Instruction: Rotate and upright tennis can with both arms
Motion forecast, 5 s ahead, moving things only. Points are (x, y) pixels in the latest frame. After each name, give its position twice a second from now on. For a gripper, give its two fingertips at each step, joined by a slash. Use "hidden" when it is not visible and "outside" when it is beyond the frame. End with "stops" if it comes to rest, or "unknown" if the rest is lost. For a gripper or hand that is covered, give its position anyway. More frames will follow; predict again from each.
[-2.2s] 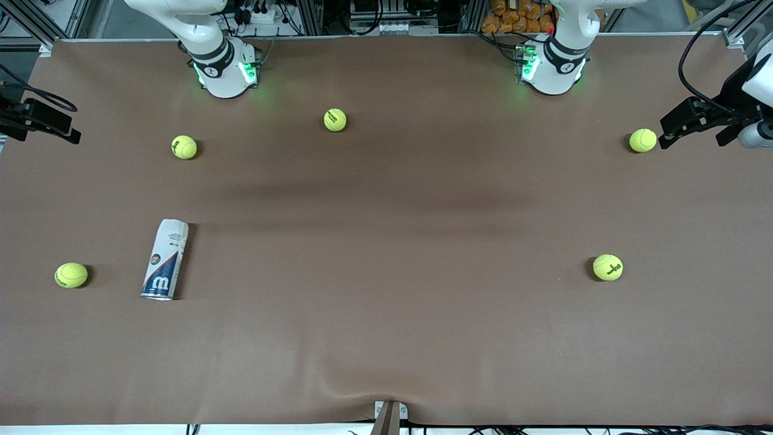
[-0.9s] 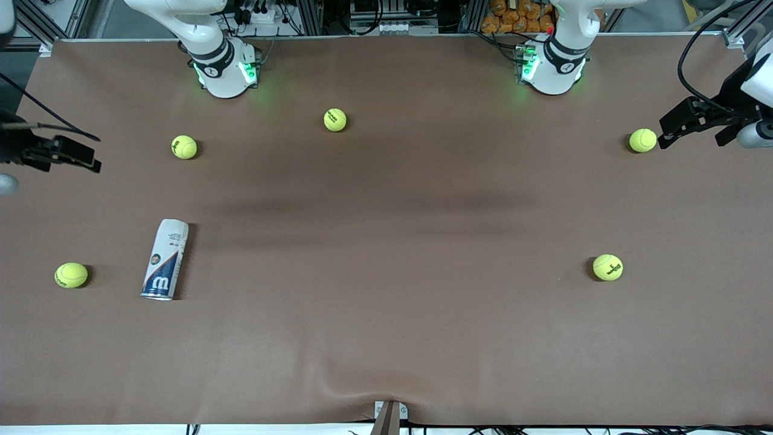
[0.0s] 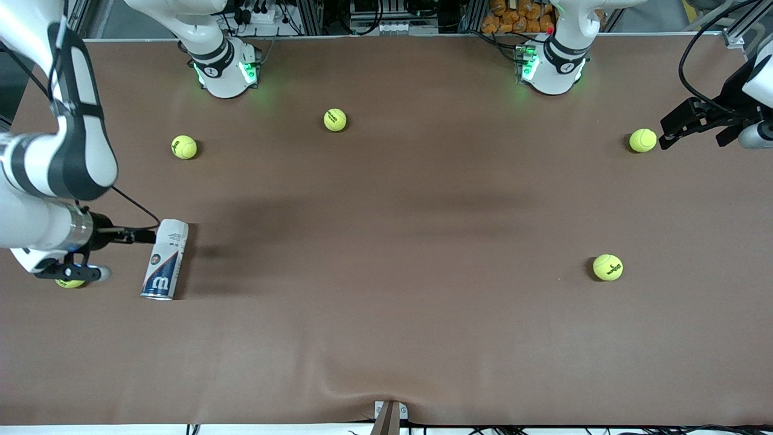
white and blue tennis can: (165, 259) (165, 259) (165, 259) (165, 259) (171, 271) (262, 262) (338, 247) (363, 236) stops
robot's left gripper: (663, 146)/(716, 142) (665, 146)/(718, 142) (665, 146)/(718, 142) (666, 146)/(718, 142) (666, 146)/(718, 142) (666, 146)/(719, 142) (668, 146)/(720, 142) (660, 147)/(712, 144) (652, 151)/(703, 148) (641, 162)/(689, 159) (600, 165)/(639, 166)
robot's right gripper: (114, 237)/(152, 238) (126, 256)/(159, 256) (144, 258)/(175, 258) (153, 256)/(180, 256) (159, 268)/(179, 263) (232, 279)/(247, 262) (338, 256)/(342, 235) (360, 246)/(360, 225) (359, 255)/(359, 225) (335, 250)/(346, 218) (262, 270)/(292, 246)

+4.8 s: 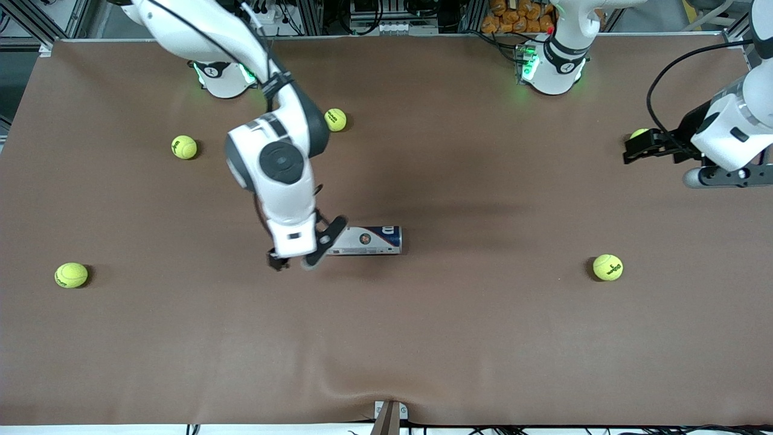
robot's left gripper: (627, 160)/(673, 159) (570, 179)/(600, 181) (528, 208)/(546, 209) (492, 224)/(503, 229) (448, 231)/(462, 237) (434, 240)/(444, 247) (413, 234)/(423, 240) (406, 234)/(414, 240) (393, 230)/(401, 235) (387, 231)/(393, 234) (386, 234)/(387, 235)
robot's right gripper: (288, 264)/(310, 235) (234, 275)/(269, 256) (179, 276)/(217, 263) (151, 266)/(191, 256) (113, 242)/(154, 236) (91, 222)/(132, 218) (74, 208)/(116, 205) (55, 178)/(101, 176) (47, 154)/(94, 156) (32, 142)/(81, 142) (23, 143)/(73, 146)

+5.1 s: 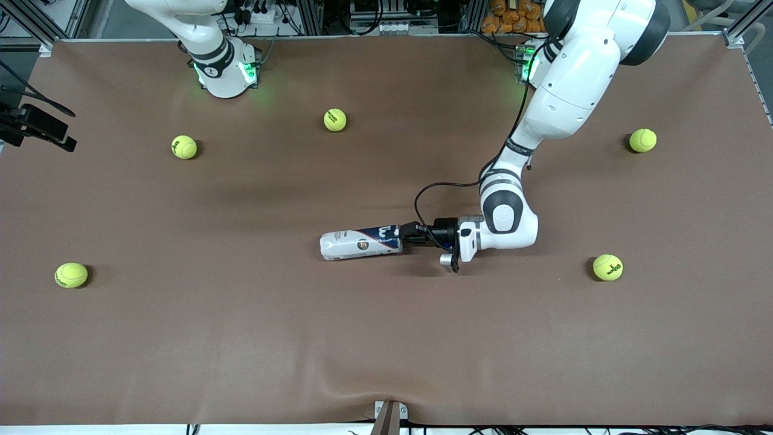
white and blue tennis can: (361, 243) (350, 246) (353, 244) (367, 241) (386, 232) (394, 210) (406, 198) (400, 192) stops
robot's left gripper: (386, 235)/(386, 236) (376, 239)/(376, 239) (374, 238)/(375, 238) (374, 231)/(375, 232) (386, 223)/(387, 223) (386, 197)/(388, 197) (396, 190)/(398, 190) (387, 186)/(389, 186) (384, 186)/(386, 186) (376, 189)/(391, 186) (367, 189)/(392, 184)

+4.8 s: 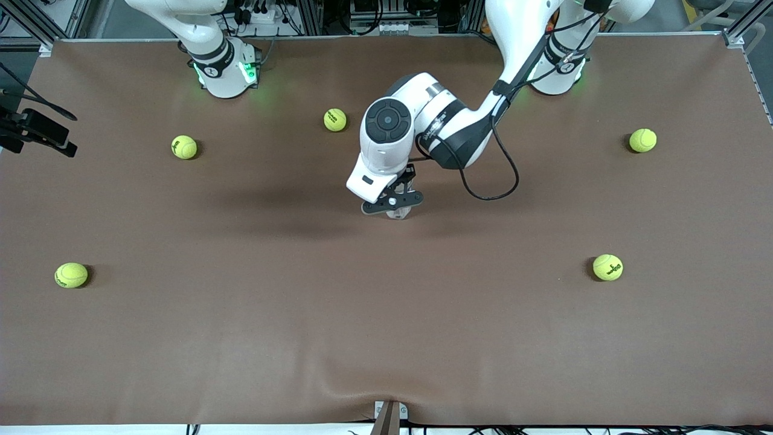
robot's left gripper: (372, 189)/(392, 185) (362, 187)/(396, 181) (382, 194)/(421, 185) (445, 212)/(488, 206) (483, 226)/(526, 216) (579, 238)/(618, 222) (626, 183)/(673, 170) (626, 160)/(674, 149) (640, 165)/(686, 154) (645, 165)/(693, 159) (643, 164)/(693, 161)

